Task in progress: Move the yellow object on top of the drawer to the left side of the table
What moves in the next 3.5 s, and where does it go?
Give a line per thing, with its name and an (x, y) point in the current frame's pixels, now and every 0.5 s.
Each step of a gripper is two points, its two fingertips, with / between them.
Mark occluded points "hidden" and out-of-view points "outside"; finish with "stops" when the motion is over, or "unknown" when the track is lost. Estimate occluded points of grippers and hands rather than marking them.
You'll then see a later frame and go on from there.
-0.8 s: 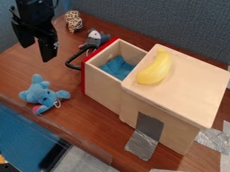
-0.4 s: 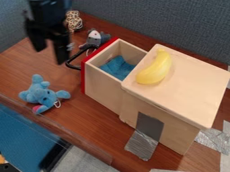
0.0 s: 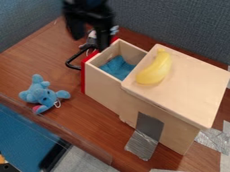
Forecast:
yellow toy banana: (156, 69) (156, 69) (152, 68) (138, 60) (89, 32) (58, 29) (38, 44) (22, 56)
black robot gripper: (78, 38)/(103, 50) (127, 50)/(153, 66) (138, 61)/(160, 75) (131, 64)/(147, 73) (84, 35)/(100, 43) (53, 32)/(68, 40) (33, 47)/(46, 54) (17, 58)/(28, 65)

